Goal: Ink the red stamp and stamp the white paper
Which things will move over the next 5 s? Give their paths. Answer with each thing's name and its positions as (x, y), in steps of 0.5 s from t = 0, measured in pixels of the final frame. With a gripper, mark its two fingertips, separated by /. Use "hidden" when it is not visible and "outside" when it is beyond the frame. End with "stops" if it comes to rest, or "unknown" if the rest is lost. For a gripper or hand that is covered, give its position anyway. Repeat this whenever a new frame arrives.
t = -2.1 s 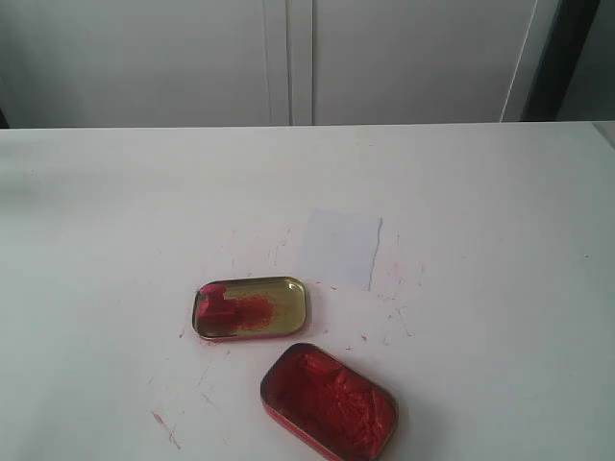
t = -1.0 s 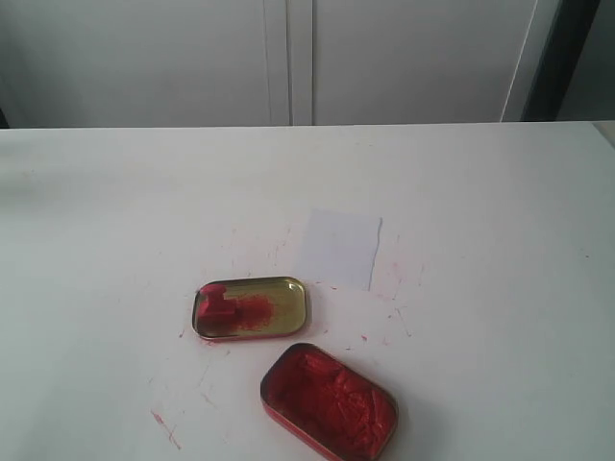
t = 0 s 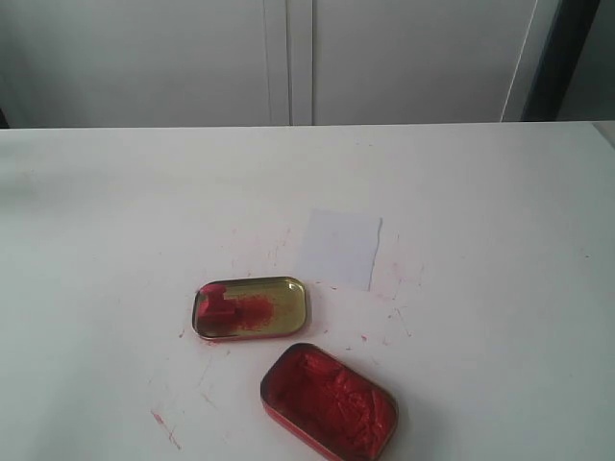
robot's left gripper: outside outside outside outside outside outside outside (118, 233)/(120, 234) (202, 243)/(204, 244) (226, 280)/(226, 283) (213, 267)/(213, 270)

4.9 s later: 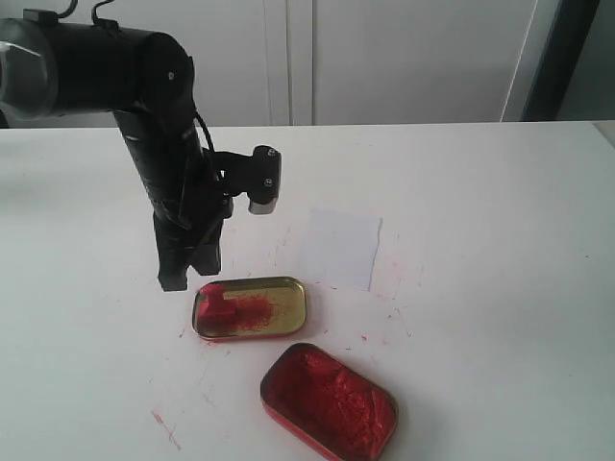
red stamp: (216, 304) (216, 304) (216, 304) (216, 304) (216, 304) (216, 304) (216, 304) (217, 301) (235, 305) (280, 327) (302, 344)
robot's left gripper: (211, 268)/(211, 271) (214, 271)/(214, 274) (209, 264)/(208, 276) (213, 281)/(210, 312) (215, 284)/(214, 315) (217, 279)/(218, 310) (217, 291)/(218, 321) (217, 297)/(218, 314) (215, 280)/(217, 297) (277, 315)/(277, 336) (312, 340)/(310, 357)

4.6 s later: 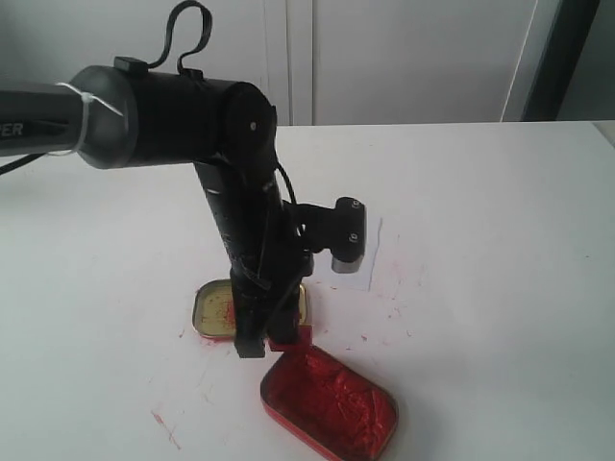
red stamp: (289, 331) (305, 347) (317, 364) (315, 377) (315, 382) (314, 389) (315, 391) (315, 391) (312, 371) stops
robot's left gripper: (290, 321)/(289, 343) (317, 343)/(315, 361) (318, 351)/(316, 369) (322, 359)/(321, 376) (318, 366)/(316, 383) (314, 382)/(313, 399) (314, 392)/(313, 408) (315, 387)/(314, 403) (316, 360)/(314, 376) stops

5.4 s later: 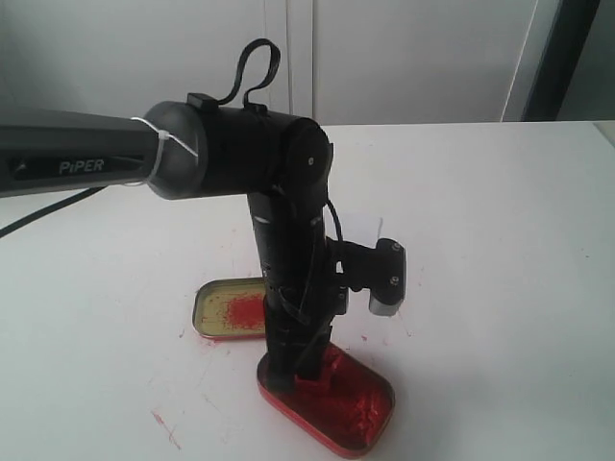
red stamp: (311, 375) (307, 378) (309, 381) (309, 382) (313, 344) (311, 301) (323, 260) (344, 221) (352, 192) (317, 208) (320, 236)
red ink pad tin: (326, 397) (321, 400) (317, 400) stops
robot's left gripper: (316, 362)/(315, 378) (311, 367)/(310, 383) (306, 364)/(304, 381) (303, 365)/(300, 383) (317, 321)/(314, 339) (313, 281)/(312, 298) (316, 245)/(316, 260) (342, 205)/(344, 220) (345, 168)/(352, 180) (313, 197)/(324, 205) (315, 225)/(326, 232)

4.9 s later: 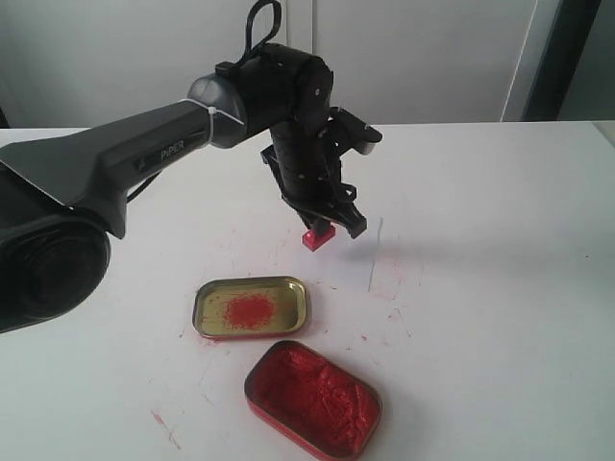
red stamp: (319, 233) (323, 247) (325, 256) (325, 257) (325, 257) (325, 257) (326, 256) (328, 249) (328, 238) (326, 237) (332, 229)
robot's left gripper: (316, 223)/(327, 230) (319, 231)/(331, 237) (322, 248)/(333, 254) (322, 251)/(333, 257) (321, 252)/(333, 258) (322, 251)/(334, 257) (323, 250)/(334, 257) (326, 238)/(337, 244) (326, 227)/(338, 233) (324, 226)/(335, 232) (322, 223)/(334, 229)

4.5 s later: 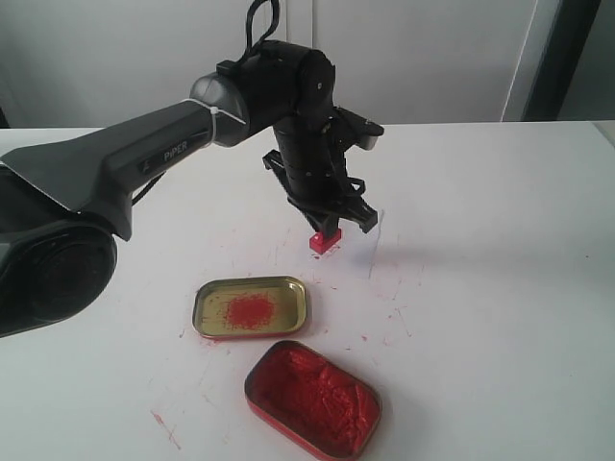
red stamp: (326, 237) (332, 229) (338, 220) (335, 195) (355, 228) (376, 277) (370, 303) (370, 307) (364, 316) stops
robot's left gripper: (324, 226)/(335, 232) (322, 223)/(334, 229) (324, 207)/(336, 213) (323, 190)/(335, 192) (359, 216)/(371, 215) (368, 268)/(381, 268) (360, 312)/(373, 312) (364, 299)/(377, 299) (359, 308)/(372, 308) (359, 308)/(373, 308) (346, 302)/(376, 305)

